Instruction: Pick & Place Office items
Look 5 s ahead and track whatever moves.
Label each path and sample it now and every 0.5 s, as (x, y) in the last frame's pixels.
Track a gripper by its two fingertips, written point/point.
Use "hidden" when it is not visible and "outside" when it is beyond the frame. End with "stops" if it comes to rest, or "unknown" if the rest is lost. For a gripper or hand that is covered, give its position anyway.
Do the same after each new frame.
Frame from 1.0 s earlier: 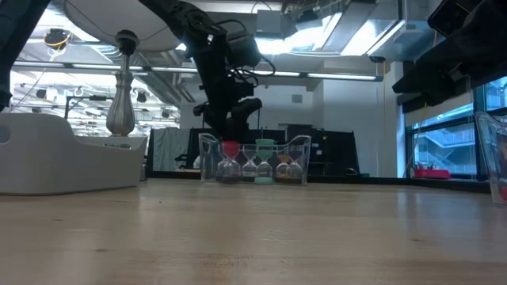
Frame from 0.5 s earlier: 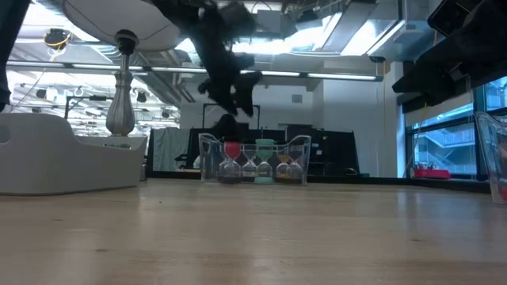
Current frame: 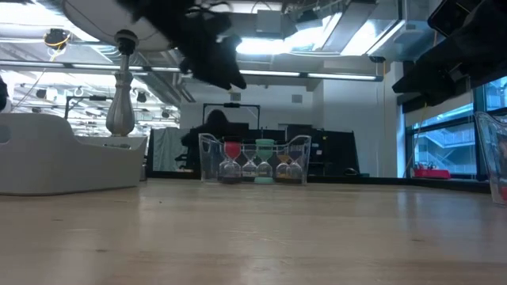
robot's left gripper: (231, 88)/(246, 88) (187, 93)/(196, 90) (155, 96)/(160, 91) (146, 107)/(150, 102) stops
robot's right gripper: (420, 62)/(393, 89) (420, 62)/(393, 89) (420, 62)/(393, 89) (420, 62)/(393, 89) (420, 63)/(393, 90) (428, 61)/(397, 90) (436, 11)/(400, 49) (434, 4)/(404, 36) (414, 25)/(395, 47) (387, 57)/(386, 71) (384, 74)/(386, 85)

